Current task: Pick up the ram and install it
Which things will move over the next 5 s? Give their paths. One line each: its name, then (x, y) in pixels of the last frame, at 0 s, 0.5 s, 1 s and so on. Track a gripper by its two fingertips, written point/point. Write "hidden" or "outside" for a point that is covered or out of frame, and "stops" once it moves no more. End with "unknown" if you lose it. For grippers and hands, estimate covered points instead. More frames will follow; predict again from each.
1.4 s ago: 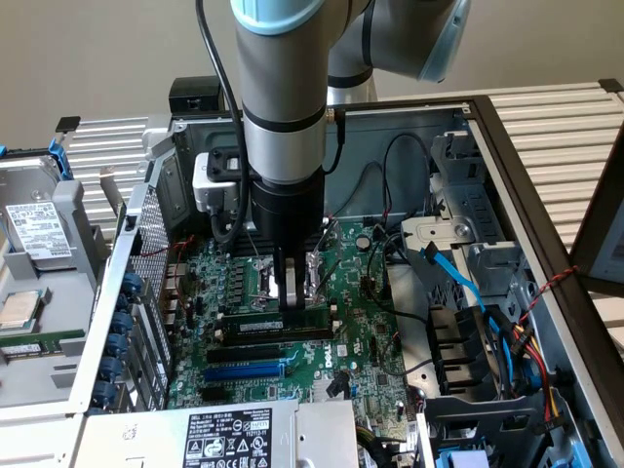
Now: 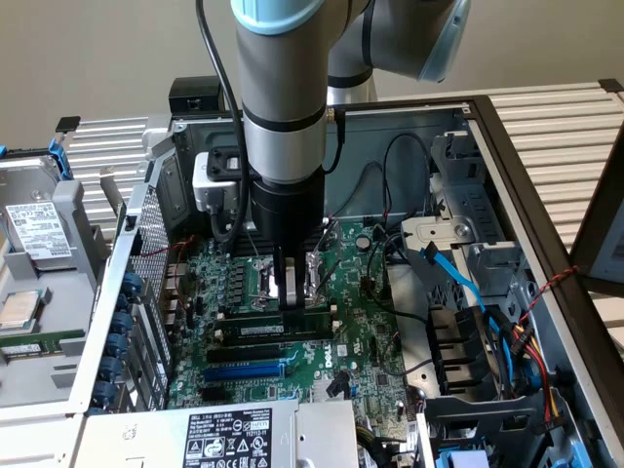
black two-finger gripper: (293, 328)/(293, 320) (291, 319)/(291, 310) (291, 315)/(291, 306) (291, 315)/(291, 306) (291, 315)/(291, 306) (291, 314)/(291, 307) (291, 314)/(291, 307) (291, 313)/(291, 308) (297, 312)/(297, 307) (304, 311)/(304, 306) (308, 312)/(308, 307)

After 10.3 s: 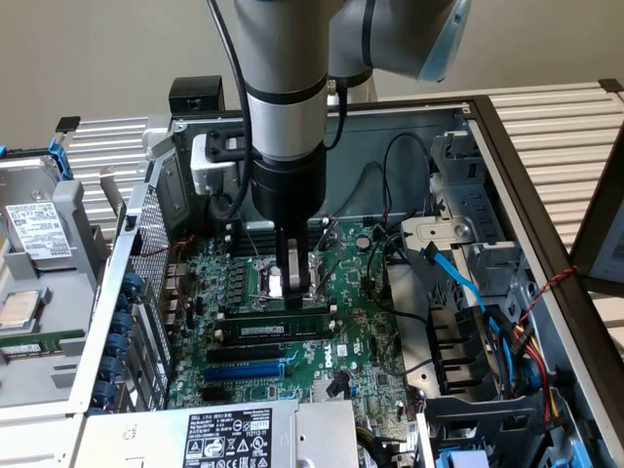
black two-finger gripper: (293, 309)/(293, 304) (278, 312)/(278, 307) (263, 314)/(263, 309) (254, 317)/(254, 312) (254, 320)/(254, 315) (255, 322)/(255, 317) (255, 320)/(255, 316) (254, 315)/(254, 310) (254, 309)/(254, 304) (259, 307)/(259, 302) (276, 306)/(276, 301)

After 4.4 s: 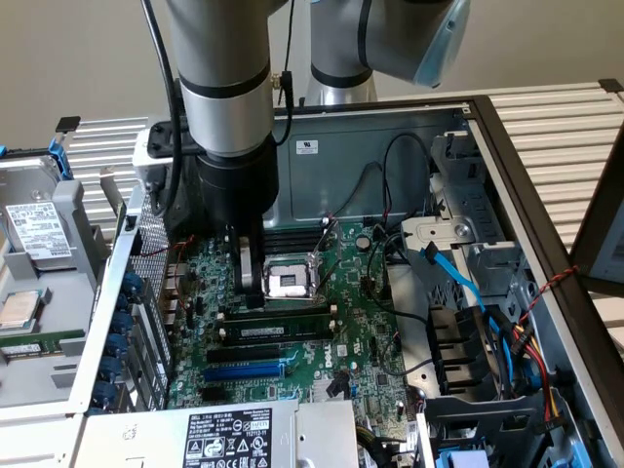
black two-finger gripper: (255, 307)/(255, 302) (273, 306)/(273, 302) (281, 306)/(281, 301) (283, 306)/(283, 301) (283, 306)/(283, 301) (282, 306)/(283, 302) (282, 307)/(283, 302) stops

